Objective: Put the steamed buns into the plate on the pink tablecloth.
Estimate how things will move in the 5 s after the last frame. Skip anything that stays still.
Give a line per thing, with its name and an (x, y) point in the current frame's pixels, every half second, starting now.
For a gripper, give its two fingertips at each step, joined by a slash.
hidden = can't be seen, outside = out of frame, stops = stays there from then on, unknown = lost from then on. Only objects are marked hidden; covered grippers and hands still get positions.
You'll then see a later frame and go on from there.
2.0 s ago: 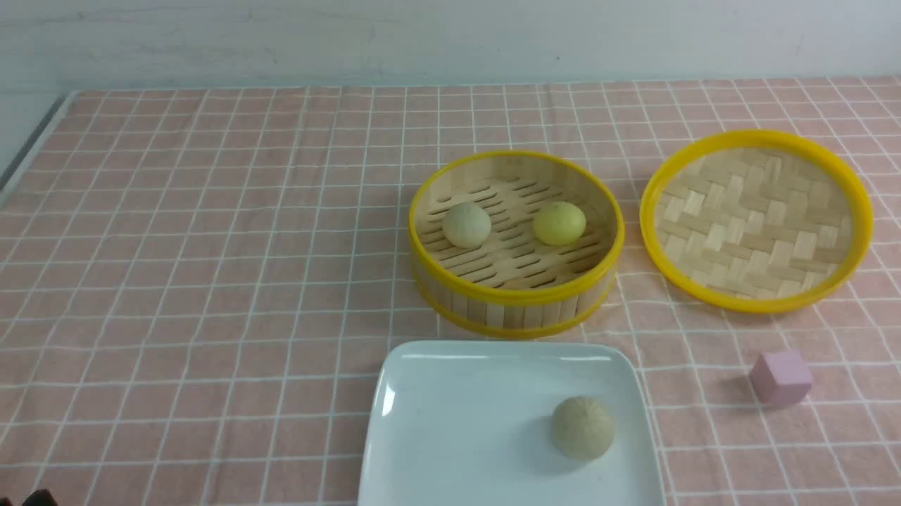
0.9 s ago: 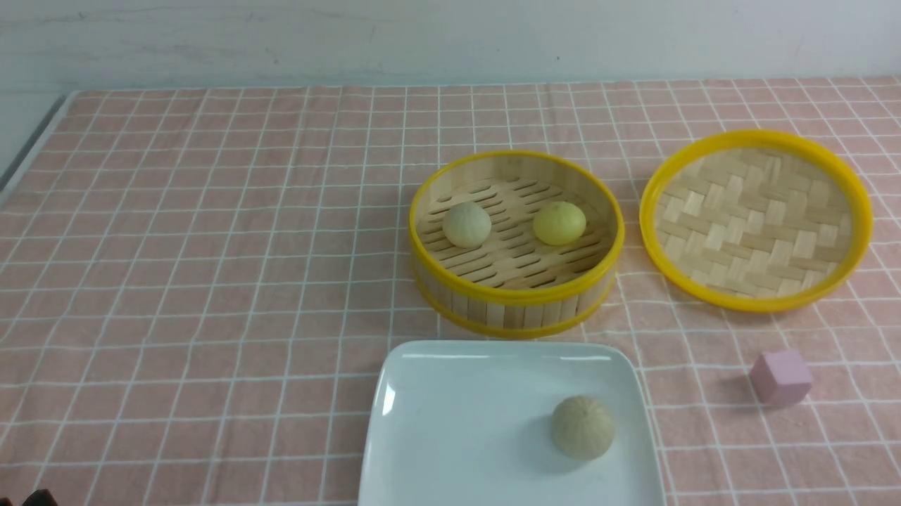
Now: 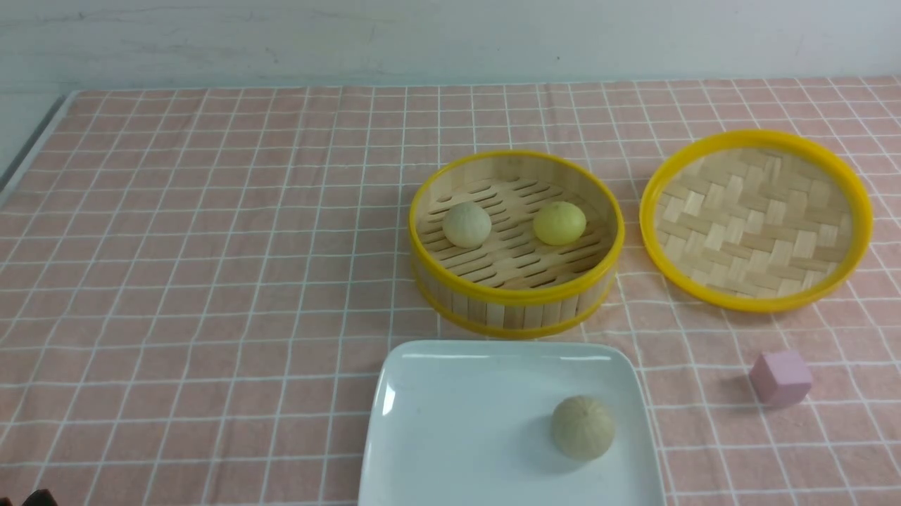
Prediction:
yellow steamed bun: (559, 224) (559, 224) (559, 224) (559, 224) (559, 224) (559, 224) (556, 226) (611, 277) (617, 407) (621, 488) (624, 488)
robot's left gripper: outside outside/(124, 489) (35, 414)/(36, 399) (180, 457)/(181, 457) (197, 418)/(202, 416) (195, 419)/(204, 415) (193, 420)/(206, 415) (192, 432)/(207, 427) (189, 418)/(207, 411) (188, 405)/(208, 398) (325, 274)/(325, 274)
robot's right gripper: outside (879, 483)/(886, 499) outside (891, 474)/(892, 474) (685, 378)/(686, 378) (565, 205)/(592, 200) (552, 217)/(557, 216) (605, 253)/(607, 252) (607, 485)/(618, 481) (627, 447)/(677, 423) outside

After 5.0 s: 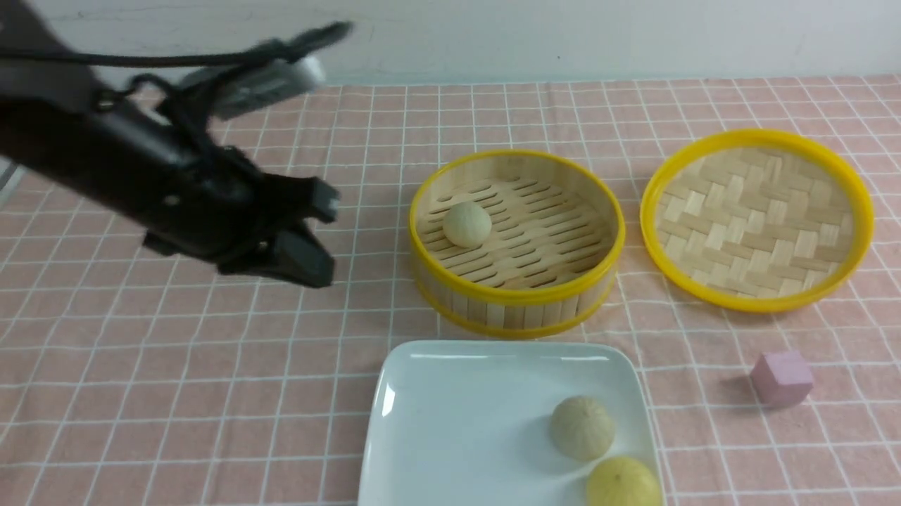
white steamed bun: (466, 225) (466, 225) (467, 226) (467, 288) (467, 349) (466, 400) (460, 414) stops
robot's left gripper: (325, 274)/(325, 274) (433, 199)/(463, 199) (457, 226)/(465, 226) (409, 82)/(413, 83) (448, 374)/(452, 374) (442, 386)/(476, 388) (432, 356)/(464, 361) (447, 358)/(447, 358) (446, 359)/(447, 359) (436, 308)/(437, 308) (291, 221)/(292, 222)
robot's right gripper: outside outside (897, 401)/(898, 400) (895, 401)/(898, 400) (893, 401)/(897, 400) (897, 400)/outside outside outside outside outside outside

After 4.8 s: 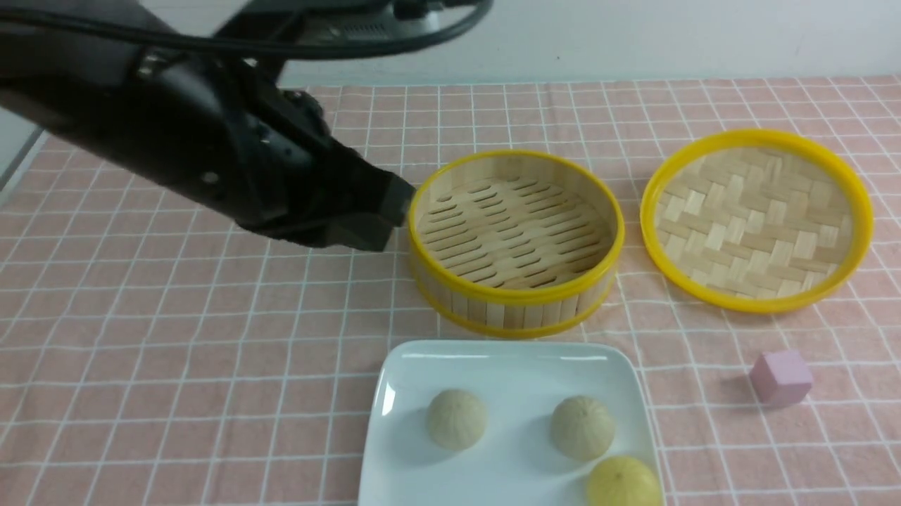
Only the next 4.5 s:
robot's left gripper: (378, 233)/(378, 233) (129, 283)/(129, 283) outside (69, 411)/(70, 411) (112, 439)/(115, 440) (39, 476)/(45, 475) outside stops

